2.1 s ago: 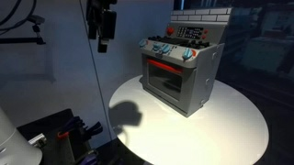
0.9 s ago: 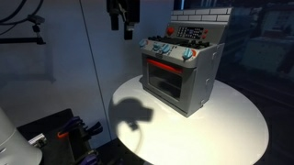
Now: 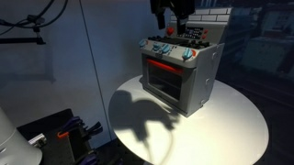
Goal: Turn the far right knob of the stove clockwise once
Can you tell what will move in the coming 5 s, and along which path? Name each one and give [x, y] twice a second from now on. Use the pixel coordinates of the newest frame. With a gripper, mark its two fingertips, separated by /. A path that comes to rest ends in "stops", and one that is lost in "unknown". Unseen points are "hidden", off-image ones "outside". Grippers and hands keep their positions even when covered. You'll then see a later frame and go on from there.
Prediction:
gripper: [180, 34]/[163, 30] [187, 37]/[169, 33] [187, 39]/[169, 34] [193, 40]/[175, 35] [199, 46]/[180, 42] [202, 47]/[182, 45] [202, 47]/[182, 46] [206, 47]/[185, 48] [207, 49]/[185, 51] stops

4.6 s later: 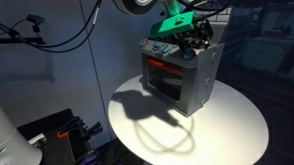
gripper: [205, 49]/[184, 51] [205, 50]/[184, 50] [206, 50]/[184, 50] [204, 52]/[186, 51] [199, 52]/[186, 52] [196, 52]/[186, 52] [189, 52]/[186, 52] stops

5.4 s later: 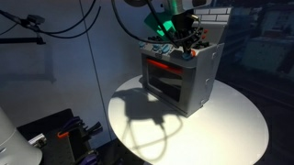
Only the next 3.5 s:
gripper: [188, 53]/[186, 51] [192, 53]/[183, 46] [190, 53]/[177, 42] [185, 53]/[171, 43] [181, 48]/[165, 41] [170, 42]/[153, 37] [163, 35]/[146, 32] [154, 31]/[137, 29]

